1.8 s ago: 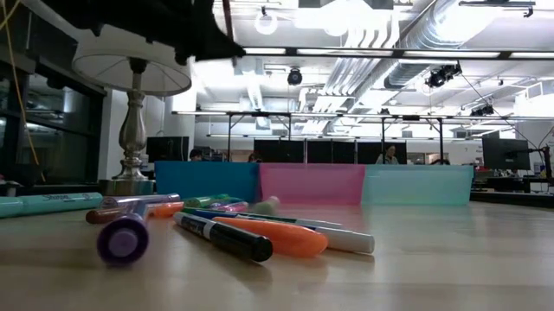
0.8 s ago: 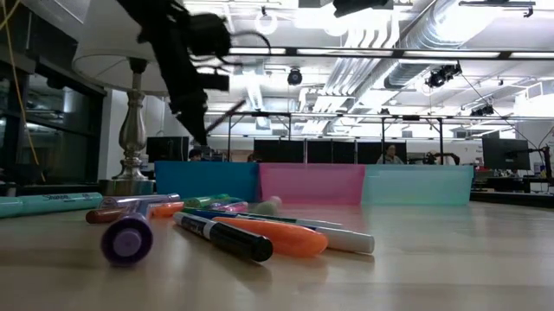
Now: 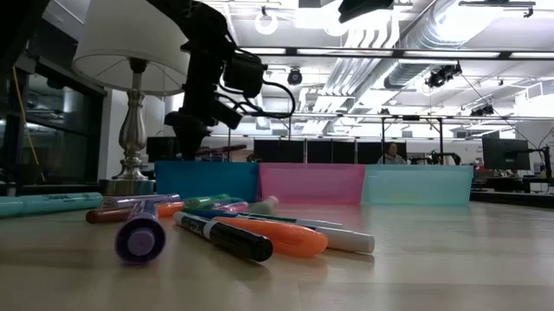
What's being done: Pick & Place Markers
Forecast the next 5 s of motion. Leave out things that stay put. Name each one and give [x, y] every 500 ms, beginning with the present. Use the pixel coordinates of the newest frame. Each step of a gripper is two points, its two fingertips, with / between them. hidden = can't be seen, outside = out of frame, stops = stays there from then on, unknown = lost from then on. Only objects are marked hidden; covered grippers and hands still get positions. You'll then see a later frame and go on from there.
teal Sharpie highlighter: [45, 205] [45, 205] [45, 205] [45, 205] [45, 205] [45, 205] [45, 205] [45, 205] [47, 205] [75, 196] [147, 155]
dark purple marker: [140, 232] [123, 234] [135, 233] stops
robot's left gripper: [189, 163]/[188, 164] [188, 159]/[185, 162] [188, 129]/[188, 129] [140, 119]/[140, 120] [89, 143]/[96, 147] [71, 146]/[92, 146] [46, 176]/[70, 183] [9, 217]/[40, 222] [1, 231]/[8, 232] [34, 223]/[37, 224] [140, 170]/[142, 170]
robot's right gripper: [339, 12]/[338, 21] [340, 9]/[338, 20] [350, 19]/[346, 29] [359, 26]/[355, 37] [362, 27]/[357, 38] [375, 30]/[367, 42] [376, 28]/[367, 41] [381, 27]/[370, 41] [387, 22]/[374, 38] [378, 79]/[367, 88] [342, 72]/[330, 86]

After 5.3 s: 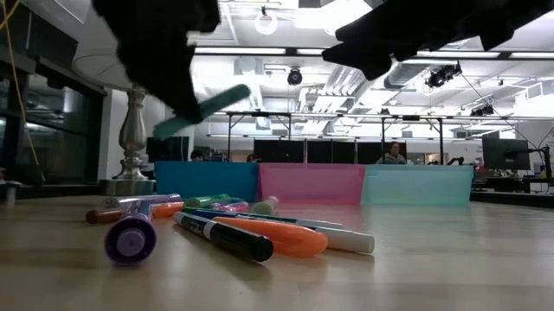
teal Sharpie highlighter: [202, 112] [251, 70] [257, 61] [255, 61] [255, 60] [255, 60] [262, 73] [277, 111] [290, 136] [294, 150] [304, 162]
robot's left gripper: [199, 120]/[201, 119] [247, 82]/[248, 81] [252, 74]/[254, 72] [251, 74]/[253, 72] [251, 74]/[253, 72] [251, 74]/[253, 72] [252, 76]/[258, 66] [208, 95]/[213, 95] [187, 125]/[192, 129] [182, 126]/[186, 130] [174, 121]/[178, 125]
robot's right gripper: [334, 35]/[322, 54] [324, 20]/[310, 35] [301, 18]/[290, 34] [275, 30]/[266, 43] [272, 34]/[268, 42] [275, 42]/[272, 45] [281, 51]/[277, 54] [289, 92]/[288, 93] [299, 117]/[300, 117] [296, 139]/[297, 140] [300, 150]/[303, 152]

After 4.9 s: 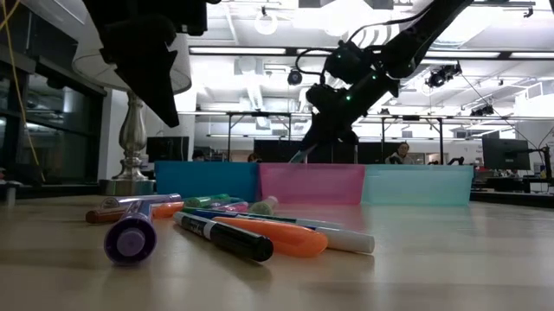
teal Sharpie highlighter: [303, 154] [310, 197] stops
lavender highlighter: [140, 201] [140, 201] [140, 201] [140, 201] [140, 201] [113, 201] [114, 201] [116, 200] [121, 200] [127, 199] [211, 117]
brown-capped marker: [128, 213] [128, 213] [128, 213] [128, 213] [128, 213] [113, 213] [107, 212] stops
robot's left gripper: [174, 121]/[178, 125] [174, 121]/[178, 125] [169, 123]/[176, 126] [135, 136]/[157, 135] [152, 166]/[174, 163] [137, 213]/[159, 217] [109, 210]/[125, 219] [76, 215]/[85, 227] [78, 232]/[82, 236] [119, 208]/[121, 211] [218, 129]/[222, 129]
robot's right gripper: [299, 148]/[301, 150] [300, 151]/[310, 159] [306, 125]/[313, 133] [336, 96]/[339, 105] [344, 97]/[347, 104] [350, 101]/[352, 108] [360, 108]/[361, 114] [365, 111]/[365, 116] [366, 107]/[365, 113] [357, 94]/[354, 101] [330, 56]/[326, 66]

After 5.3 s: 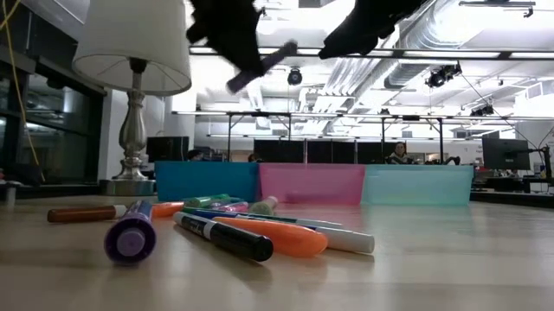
lavender highlighter: [261, 67] [292, 30] [292, 29] [293, 29] [312, 63] [323, 97] [318, 137] [316, 166] [317, 179] hidden hidden
robot's left gripper: [258, 77]/[261, 76] [293, 36]/[297, 35] [295, 35]/[299, 34] [294, 36]/[302, 32] [274, 49]/[281, 47] [203, 75]/[209, 77] [190, 85]/[196, 90] [178, 112]/[184, 118] [180, 116]/[188, 120] [179, 119]/[188, 121] [175, 119]/[182, 123]
robot's right gripper: [323, 44]/[319, 55] [307, 2]/[301, 18] outside/[303, 7] [307, 2]/[305, 7] [318, 41]/[317, 44] [327, 83]/[327, 84] [317, 125]/[317, 126] [313, 157]/[312, 156] [323, 168]/[321, 167] [317, 172]/[314, 170] [313, 134]/[311, 134]

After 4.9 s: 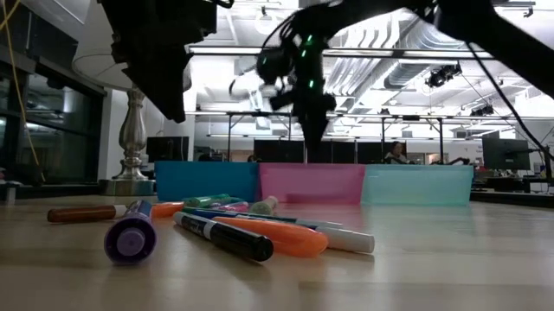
brown-capped marker: [108, 212] [108, 212] [108, 212] [108, 212] [108, 212] [108, 212] [108, 212] [104, 211] [102, 211] [105, 211] [117, 192]
robot's left gripper: [174, 118]/[181, 122] [125, 157]/[134, 164] [121, 172]/[132, 174] [132, 175]/[146, 173] [142, 174]/[157, 170] [126, 185]/[141, 183] [125, 191]/[141, 188] [111, 223]/[128, 226] [97, 232]/[109, 236] [98, 234]/[99, 235] [119, 198]/[119, 199]
robot's right gripper: [316, 150]/[313, 149] [318, 44]/[314, 53] [357, 18]/[349, 30] [376, 38]/[366, 51] [392, 35]/[379, 50] [407, 20]/[392, 37] [418, 11]/[401, 28] [416, 12]/[400, 30] [417, 13]/[400, 31] [418, 15]/[401, 32] [419, 19]/[402, 36]

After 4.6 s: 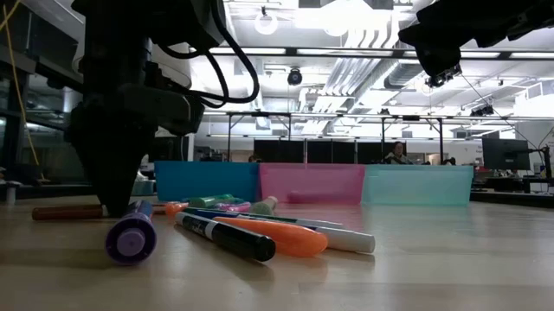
brown-capped marker: [106, 211] [120, 184] [133, 148] [169, 143] [198, 145] [217, 156] [218, 160] hidden hidden hidden hidden
robot's left gripper: [99, 233]/[100, 234] [115, 190]/[116, 190] [132, 151]/[133, 152] [185, 139]/[185, 141] [199, 142]/[200, 144] [213, 157]/[213, 158] [217, 163]/[217, 163] [210, 164]/[209, 164] [210, 163]/[209, 164] [204, 157]/[202, 158] [202, 141]/[200, 140]
robot's right gripper: [418, 16]/[401, 33] [418, 20]/[402, 36] [415, 21]/[399, 37] [406, 17]/[392, 31] [381, 5]/[378, 12] [374, 23]/[373, 27] [375, 27]/[373, 32] [376, 28]/[374, 34] [376, 28]/[374, 34] [377, 27]/[374, 33] [380, 38]/[376, 44]

